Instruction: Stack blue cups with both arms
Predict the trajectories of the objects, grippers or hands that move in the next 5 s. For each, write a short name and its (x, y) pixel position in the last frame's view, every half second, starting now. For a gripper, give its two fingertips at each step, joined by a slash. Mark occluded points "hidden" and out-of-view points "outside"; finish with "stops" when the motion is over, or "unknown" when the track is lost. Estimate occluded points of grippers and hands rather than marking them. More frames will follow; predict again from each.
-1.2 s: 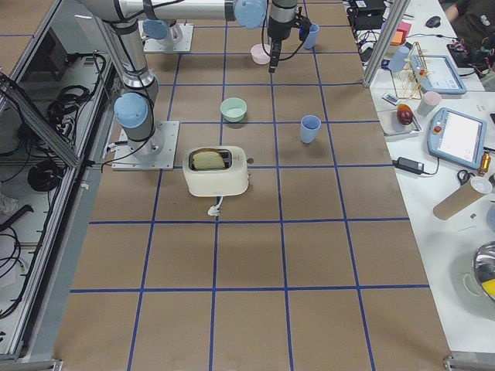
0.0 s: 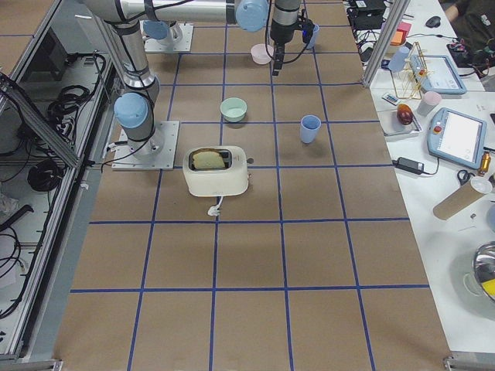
blue cup: (310, 129) (310, 129) (310, 129) (309, 129) (308, 130) (308, 125) (308, 118) (303, 104) (298, 91) (284, 75) (269, 59)
blue cup: (311, 36) (311, 36) (311, 36) (312, 35) (312, 33) (292, 46) (273, 58) (266, 65) (259, 72) stops
right gripper: (275, 76)/(276, 72) (299, 105)/(300, 100) (316, 127)/(316, 123) (313, 133)/(313, 128) (310, 138)/(310, 133) (311, 131)/(311, 128) (311, 123)/(311, 120) (305, 109)/(305, 106) (300, 95)/(300, 92) (286, 79)/(286, 75) (271, 62)/(271, 59)
left gripper: outside outside (305, 29)/(305, 25) (308, 32)/(308, 28) (311, 35)/(311, 31) (293, 48)/(293, 44) (276, 58)/(276, 55) (273, 52)/(273, 49) (269, 46)/(269, 43) outside outside

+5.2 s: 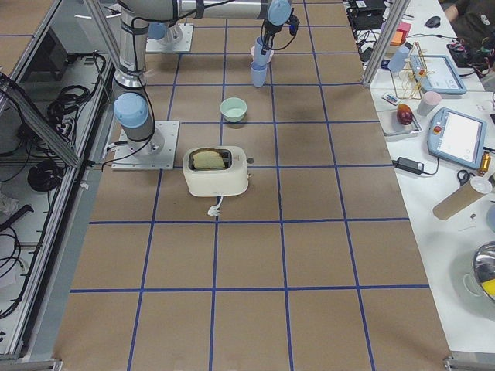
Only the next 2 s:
blue cup: (262, 51) (260, 54) (259, 66) stops
right gripper: (264, 54)/(264, 51) (262, 57)/(262, 54) (264, 61)/(264, 57) (277, 68)/(277, 64) (290, 75)/(291, 70)

